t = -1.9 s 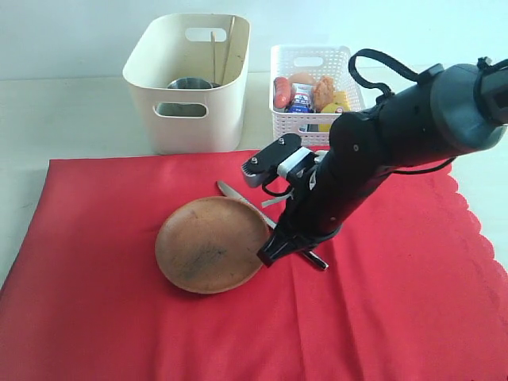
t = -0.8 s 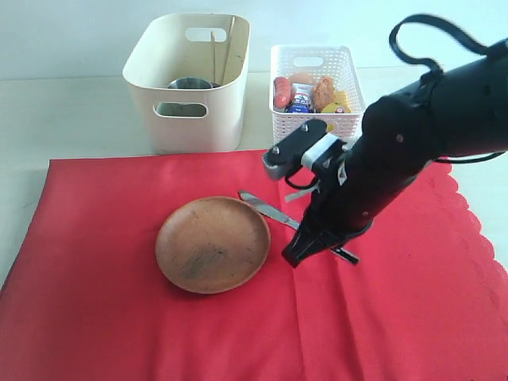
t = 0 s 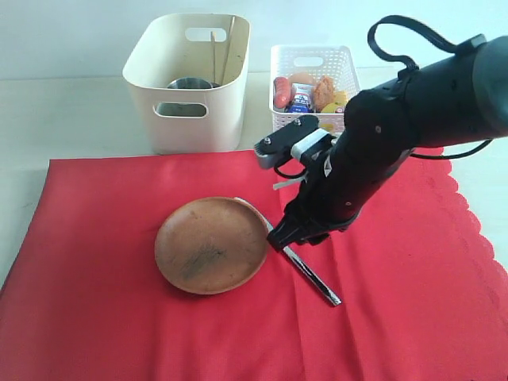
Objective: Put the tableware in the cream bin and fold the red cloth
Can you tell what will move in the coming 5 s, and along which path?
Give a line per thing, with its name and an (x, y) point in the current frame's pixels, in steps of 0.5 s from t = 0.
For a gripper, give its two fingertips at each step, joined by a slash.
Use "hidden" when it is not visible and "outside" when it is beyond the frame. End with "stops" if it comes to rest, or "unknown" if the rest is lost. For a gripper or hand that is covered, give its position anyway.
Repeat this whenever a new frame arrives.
silver table knife: (287, 250) (287, 250) (298, 248) (319, 213) (262, 121) (208, 42) (204, 50) (190, 75) stops
robot's right gripper: (292, 240)/(316, 222) (275, 263)/(297, 245) (292, 252)/(298, 247) (316, 219)/(322, 213) (231, 76)/(238, 71) (185, 1)/outside (183, 2)/outside (222, 49)/(222, 49) (265, 206)/(265, 206) (238, 194)/(248, 190) (233, 220)/(260, 204)

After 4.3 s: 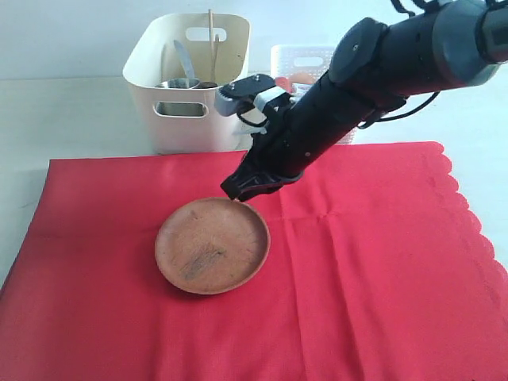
brown wooden plate: (213, 245) (211, 247) (208, 253) (214, 235) (219, 193) (208, 97) (194, 28) (193, 42) (192, 59) (192, 72) (192, 72)
robot's right gripper: (238, 197)/(238, 197) (231, 213)/(259, 197) (238, 228)/(247, 223) (240, 209)/(244, 206) (256, 161)/(260, 160) (252, 60)/(255, 61) (238, 10)/(241, 12) (233, 22)/(240, 28) (237, 18)/(258, 32) (275, 25)/(278, 28) (304, 115)/(308, 115)

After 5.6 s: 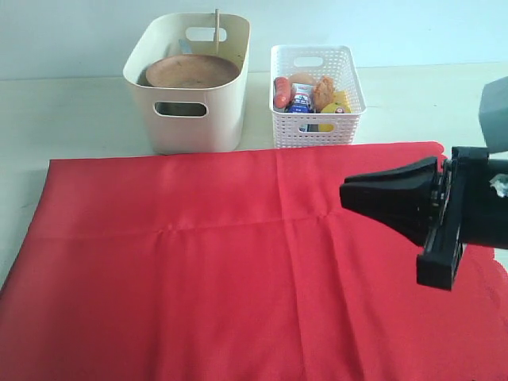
red scalloped cloth: (252, 268) (252, 268) (252, 268) (252, 268) (252, 268) (252, 268) (251, 268) (234, 264) (215, 260) (242, 264) (288, 274)
robot's left gripper: outside outside outside outside (24, 255)/(89, 251) (36, 264)/(91, 260) (66, 263)/(69, 262) outside (113, 136)/(117, 138) (263, 182)/(267, 184) (331, 200)/(336, 203)
robot's right gripper: (339, 198)/(343, 193) (473, 148)/(481, 147) (421, 170)/(428, 169) (414, 170)/(420, 169) (413, 170)/(420, 169) (410, 170)/(417, 169) (410, 171)/(417, 170) (409, 171)/(416, 170) (398, 171)/(404, 170) (398, 171)/(404, 170) (425, 171)/(432, 170)

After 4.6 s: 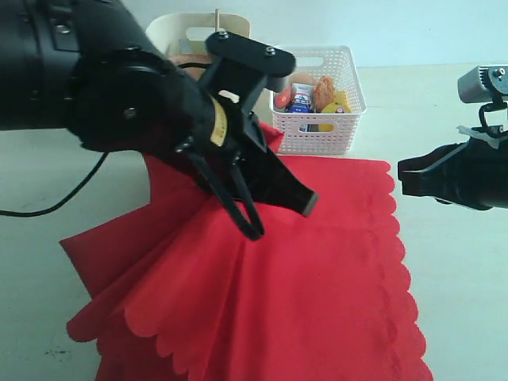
red scalloped cloth: (260, 268) (298, 276) (300, 268) (300, 268) (300, 268) (302, 267) (309, 263) (324, 264) (333, 274) (334, 275) (339, 274)
robot's left gripper: (284, 188)/(288, 190) (338, 218)/(347, 224) (359, 208)/(437, 286) (254, 165)/(279, 188) (194, 174)/(196, 175) (156, 184)/(158, 185) stops
robot's right gripper: (398, 171)/(404, 170) (433, 170)/(440, 170) (463, 172)/(471, 171) (419, 169)/(426, 168) (364, 175)/(401, 169) (330, 165)/(367, 160) (353, 154)/(353, 153) (426, 149)/(428, 149) (433, 206)/(465, 206) (431, 96)/(447, 97) (329, 230)/(330, 230)

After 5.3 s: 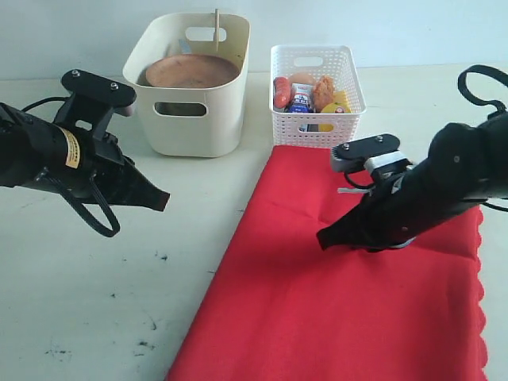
red scalloped cloth: (341, 274) (405, 269) (457, 264) (458, 242) (438, 181) (438, 151) (435, 137) stops
robot's left gripper: (156, 187)/(157, 188) (156, 187)/(157, 188) (156, 187)/(157, 188) (155, 192)/(156, 193) (154, 193)/(156, 193) (155, 192)/(157, 193) (165, 183)/(167, 184) (109, 141)/(111, 141) (36, 145)/(38, 146) outside outside
robot's right gripper: (355, 247)/(357, 247) (475, 239)/(476, 239) (506, 218)/outside (476, 196)/(478, 196) (443, 104)/(443, 104) (432, 141)/(432, 141) (433, 100)/(433, 100) (480, 29)/(481, 29) outside outside outside

